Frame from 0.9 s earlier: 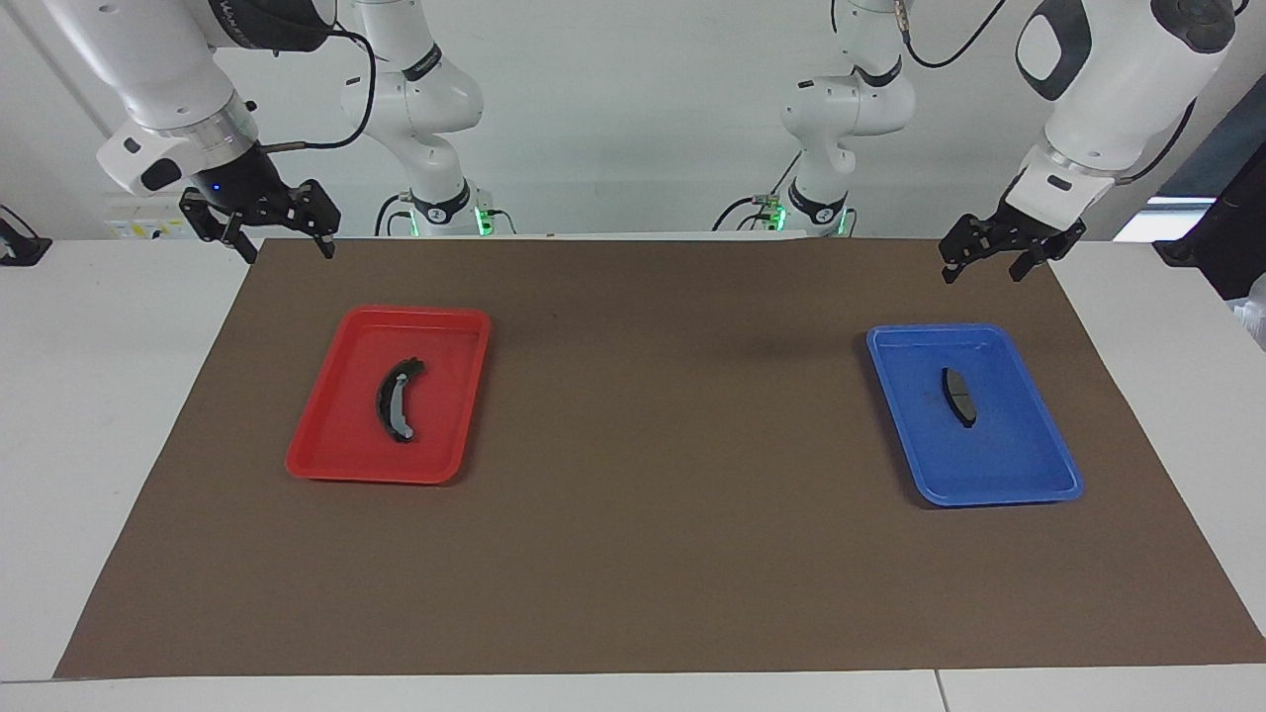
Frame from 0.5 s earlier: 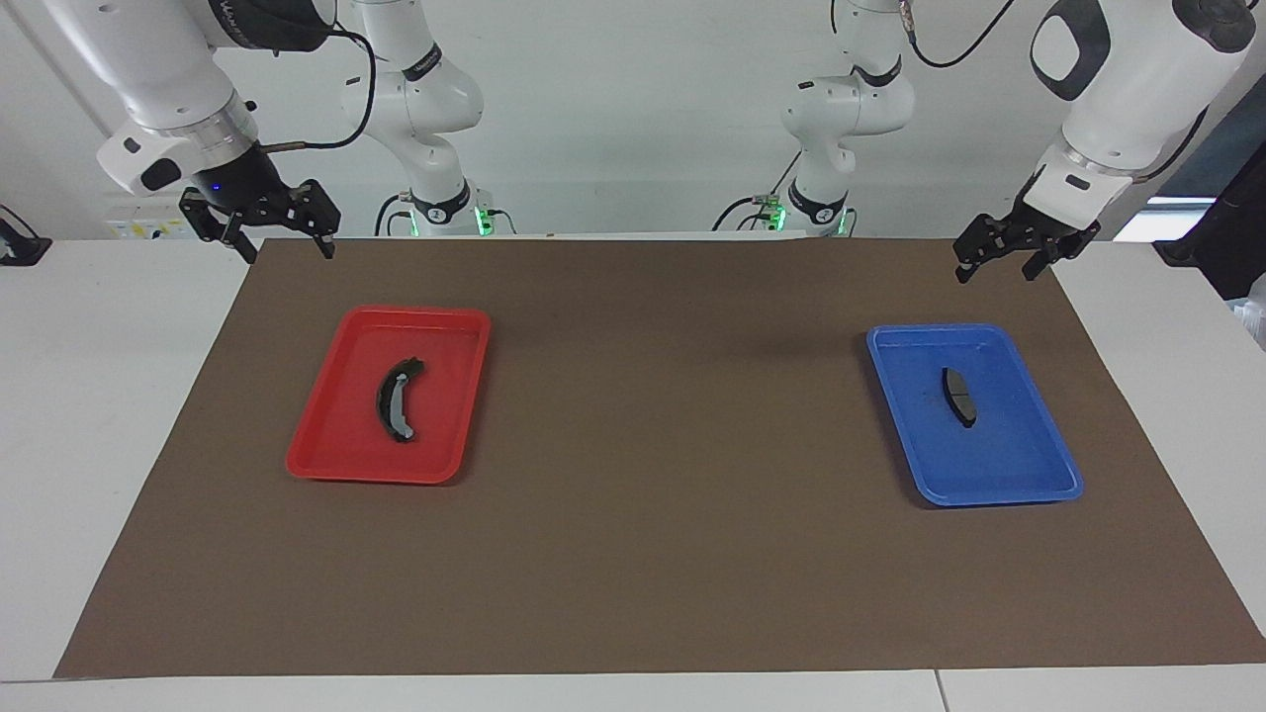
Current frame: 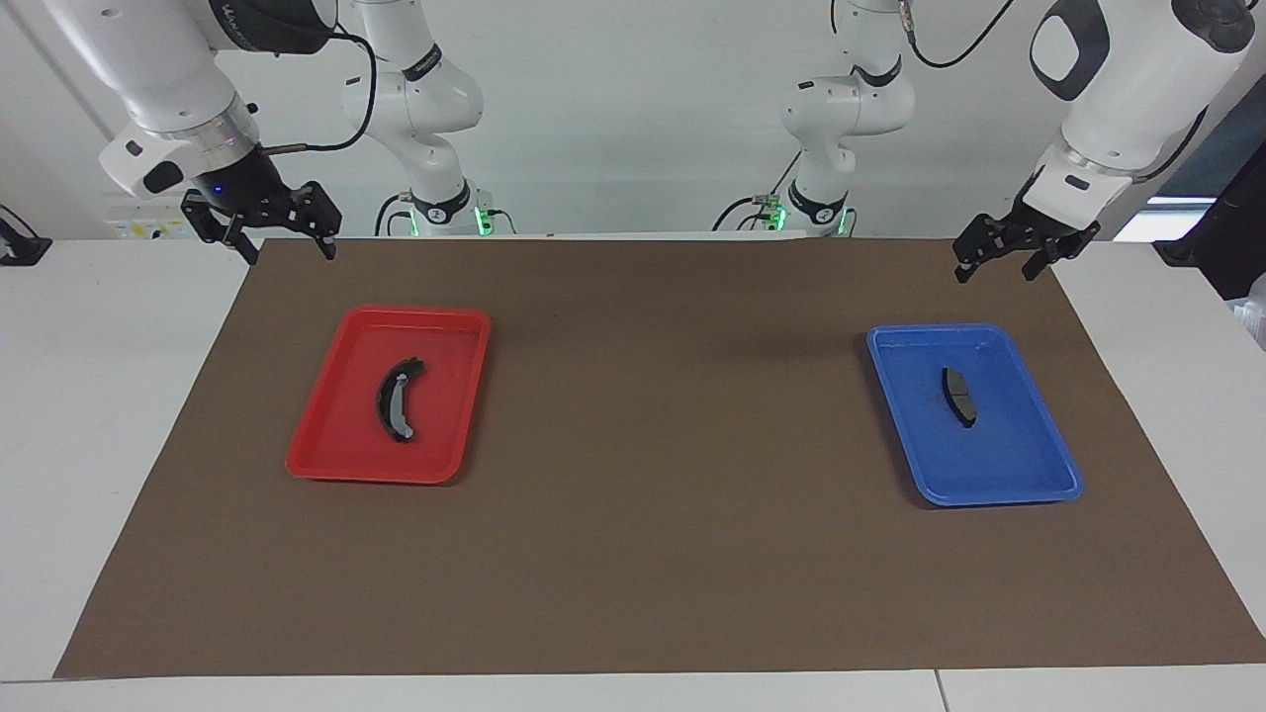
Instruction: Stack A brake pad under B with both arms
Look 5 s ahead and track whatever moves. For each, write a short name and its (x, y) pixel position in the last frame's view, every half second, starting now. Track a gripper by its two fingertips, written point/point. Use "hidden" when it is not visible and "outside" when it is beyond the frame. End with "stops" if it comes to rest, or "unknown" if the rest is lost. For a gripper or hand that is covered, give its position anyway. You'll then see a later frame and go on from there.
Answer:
curved grey and black brake shoe: (398, 400) (398, 400) (398, 400) (398, 400) (398, 400) (398, 400) (388, 402) (373, 402) stops
small dark brake pad: (959, 396) (959, 396) (959, 396) (959, 396) (959, 396) (959, 396) (972, 394) (899, 392) (770, 392) (703, 398) (690, 403)
robot's left gripper: (968, 276)/(1031, 272) (970, 282)/(1033, 279) (984, 331)/(1043, 328) (974, 382)/(1027, 380) (951, 393)/(1000, 391) (943, 394)/(985, 392) (966, 399)/(986, 398) (912, 389)/(933, 388) (744, 387)/(765, 387) (687, 400)/(707, 400) (679, 403)/(699, 403)
robot's right gripper: (256, 260)/(328, 256) (299, 321)/(364, 316) (347, 392)/(404, 389) (361, 399)/(413, 397) (371, 402)/(410, 400) (379, 403)/(404, 402) (372, 404)/(397, 402) (356, 403)/(383, 401) stops

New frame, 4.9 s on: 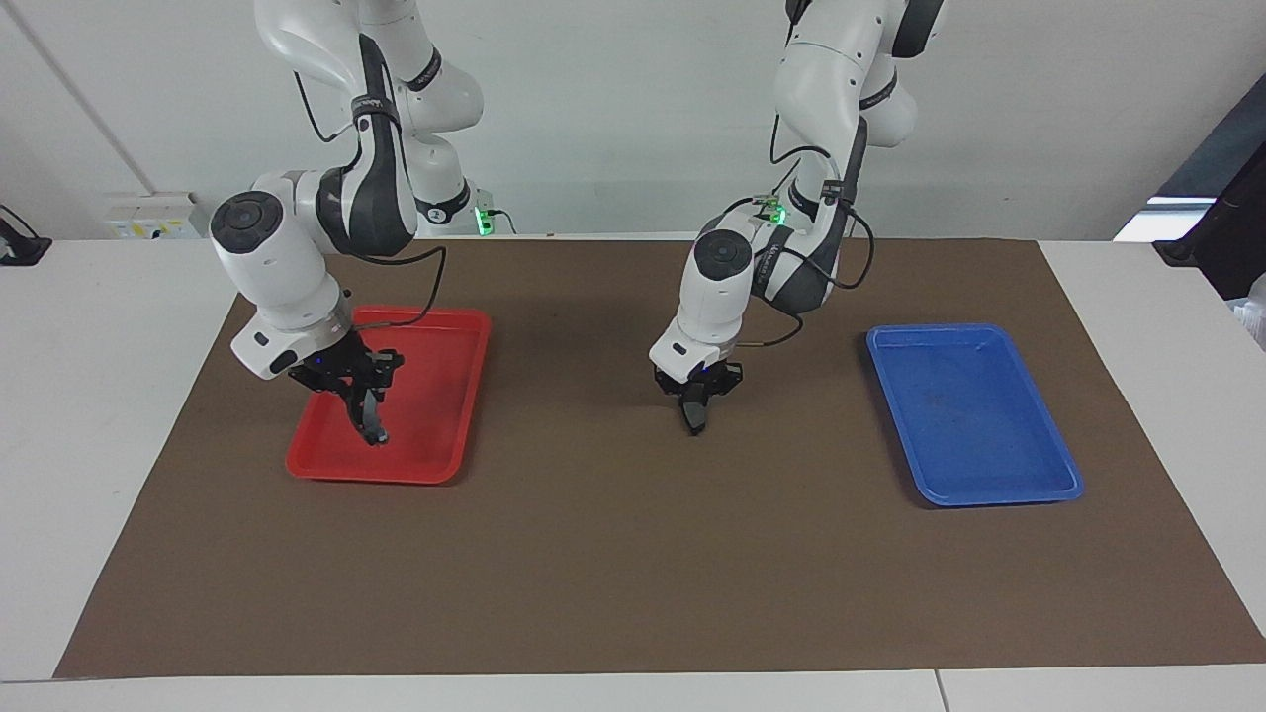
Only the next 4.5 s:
curved grey and black brake shoe: (368, 401) (373, 401) (420, 395) (559, 382) (659, 386) (687, 394) stops
robot's left gripper: (681, 403)/(701, 403) (673, 403)/(704, 403) (709, 406)/(762, 402) (839, 385)/(896, 383) (962, 351)/(1020, 342) (986, 288)/(1049, 279) stops
robot's right gripper: (351, 400)/(379, 399) (352, 400)/(379, 399) (386, 395)/(414, 391) (549, 376)/(576, 373) (652, 400)/(676, 397) (669, 402)/(692, 398) (668, 404)/(692, 400) (654, 402)/(698, 395) (541, 379)/(604, 380) (308, 292)/(378, 296)

